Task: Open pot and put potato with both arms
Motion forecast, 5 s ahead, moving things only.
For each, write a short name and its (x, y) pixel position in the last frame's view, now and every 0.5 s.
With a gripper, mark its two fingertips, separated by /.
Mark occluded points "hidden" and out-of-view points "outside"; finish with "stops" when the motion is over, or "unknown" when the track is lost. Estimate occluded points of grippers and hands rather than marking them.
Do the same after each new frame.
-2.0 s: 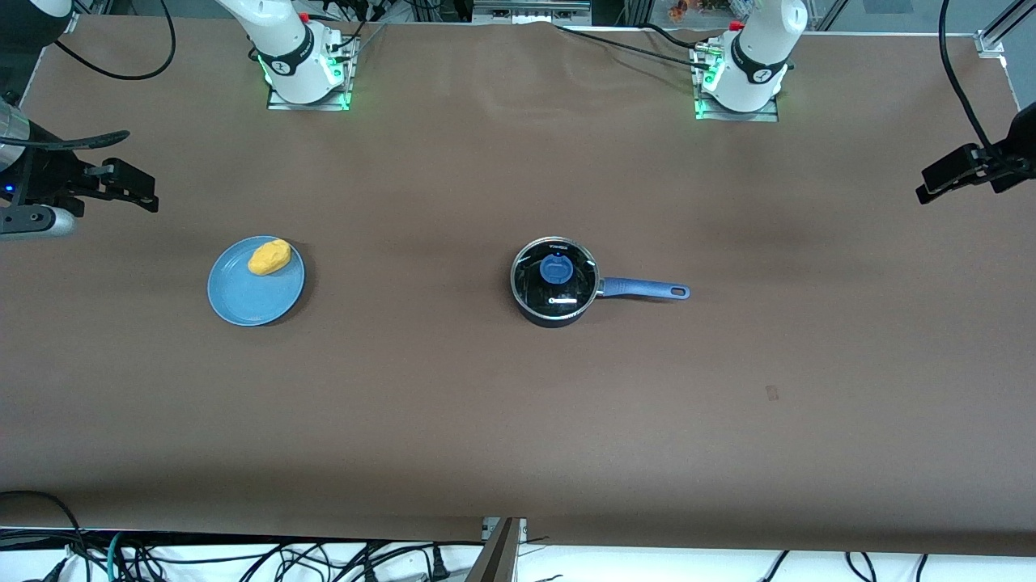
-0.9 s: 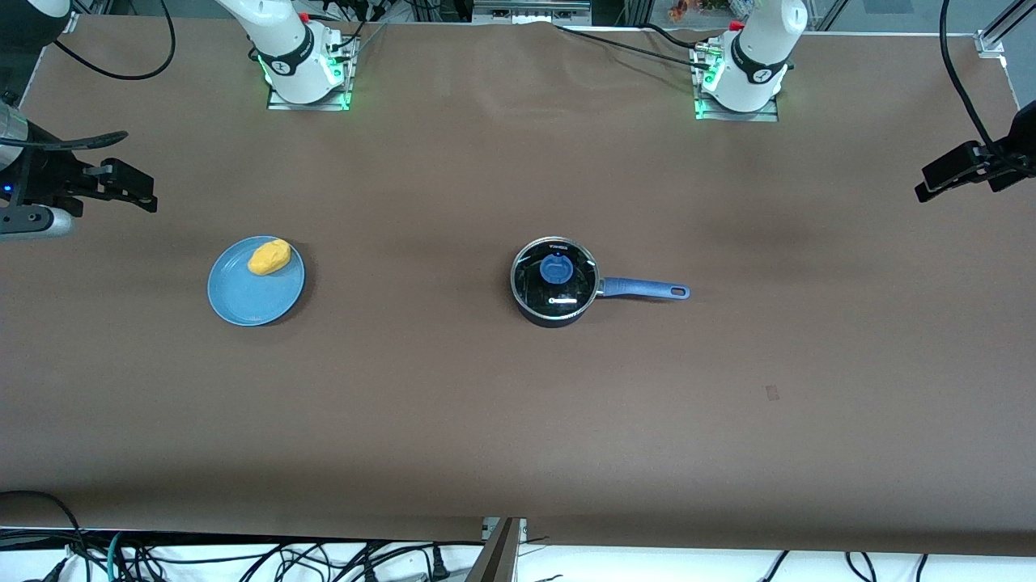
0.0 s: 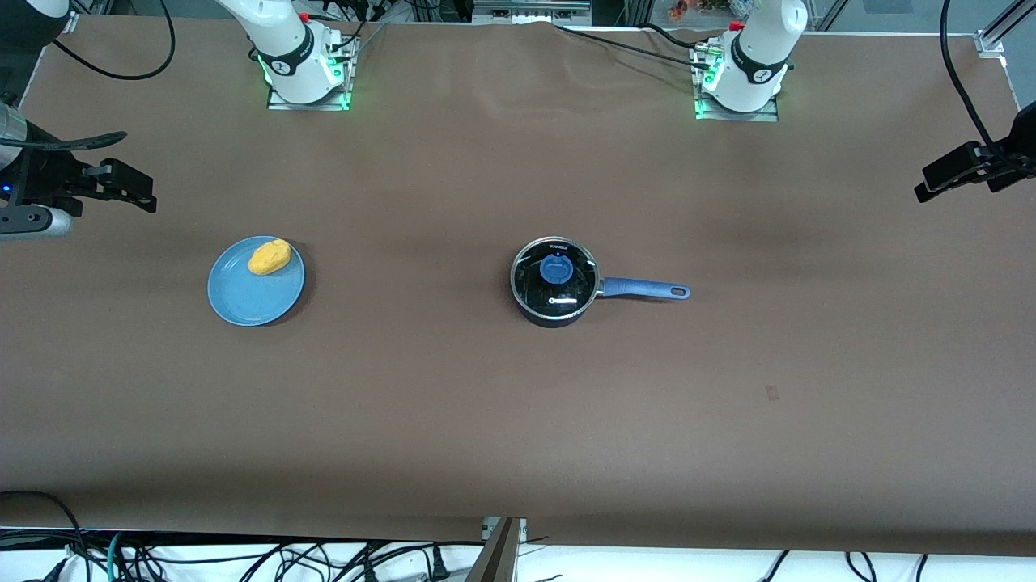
robot's left gripper: (919, 197)/(986, 187) (920, 197)/(985, 187) (919, 197)/(985, 187) (904, 212)/(967, 203) (831, 242)/(890, 232) (699, 275)/(754, 266) (591, 266)/(643, 258) (528, 261)/(576, 258) (535, 260)/(582, 263) stops
robot's right gripper: (83, 210)/(151, 206) (81, 210)/(149, 207) (92, 215)/(158, 211) (143, 249)/(201, 244) (198, 272)/(251, 264) (216, 263)/(267, 258) (234, 249)/(280, 260) (225, 237)/(264, 258) (236, 238)/(267, 266) (247, 241)/(275, 270) (252, 239)/(279, 268)

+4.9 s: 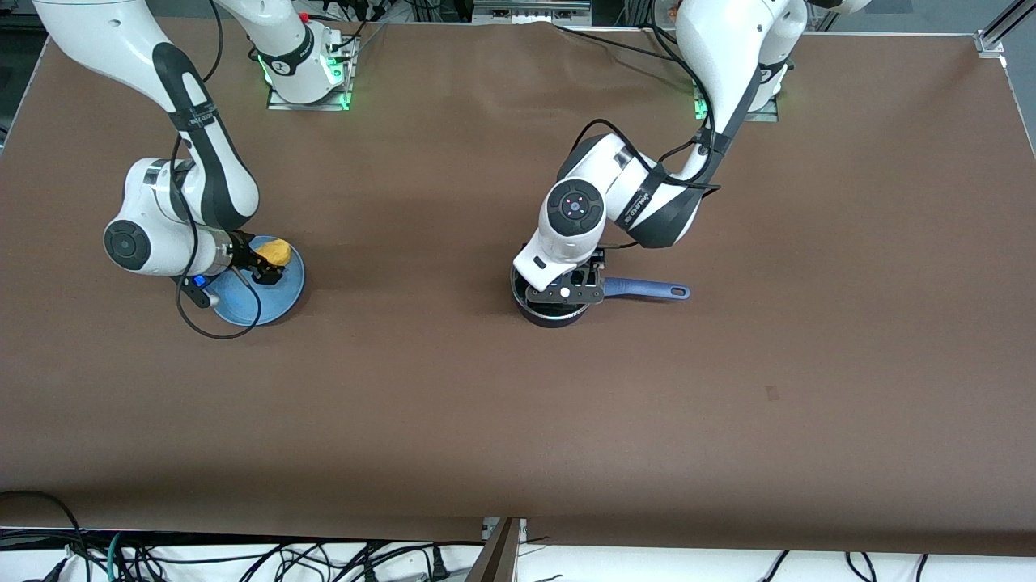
yellow potato: (269, 257) (269, 256) (271, 254) (273, 256) (274, 259) (275, 263) (350, 275) (439, 290) (513, 299) (543, 293) (557, 297)
glass lid with blue knob: (554, 278) (554, 278) (554, 278) (557, 280) (563, 283) (569, 287) (642, 293) (729, 300) (781, 302) (791, 299) (779, 300)
robot's left gripper: (536, 265)/(581, 266) (535, 268)/(580, 268) (536, 269)/(577, 269) (538, 270)/(573, 270) (543, 271)/(567, 271) (550, 280)/(575, 278) (628, 288)/(655, 284) (734, 300)/(765, 297) (766, 298)/(793, 298) (779, 292)/(804, 295) (766, 304)/(801, 309)
robot's right gripper: (251, 240)/(278, 269) (262, 245)/(278, 262) (264, 246)/(279, 262) (266, 247)/(281, 263) (259, 250)/(276, 267) (259, 259)/(278, 274) (315, 262)/(336, 277) (429, 273)/(450, 289) (510, 289)/(529, 304) (538, 283)/(556, 296) (542, 278)/(565, 295)

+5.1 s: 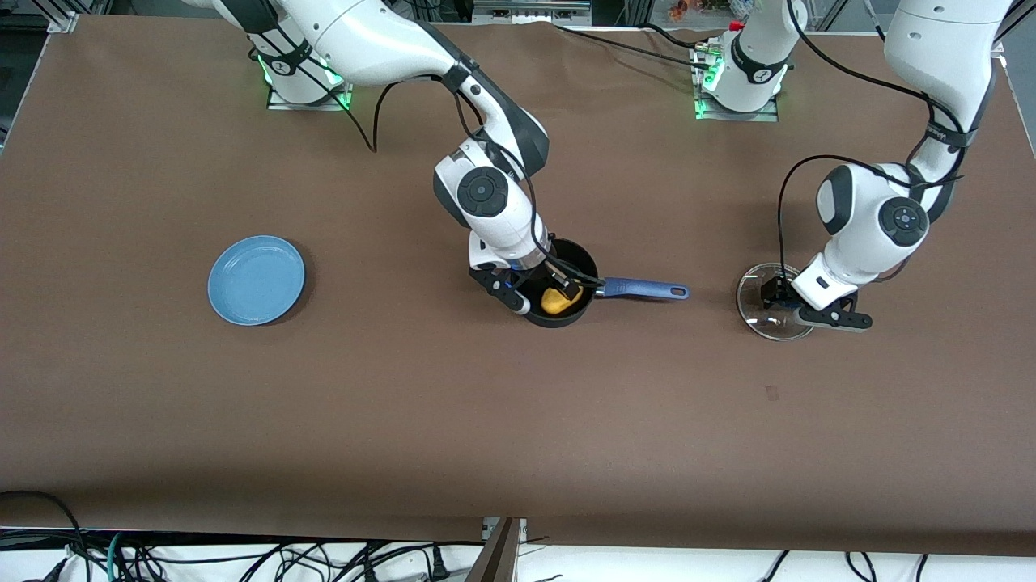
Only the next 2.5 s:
robot's left gripper: (767, 307)/(808, 312) (812, 309)/(862, 314) (898, 283)/(959, 281) (921, 261)/(985, 255) (910, 245)/(975, 238) (911, 243)/(975, 236)
robot's right gripper: (540, 274)/(567, 294) (467, 274)/(509, 297) (299, 282)/(350, 289) (118, 248)/(179, 244) (65, 199)/(136, 198) (75, 200)/(144, 198)

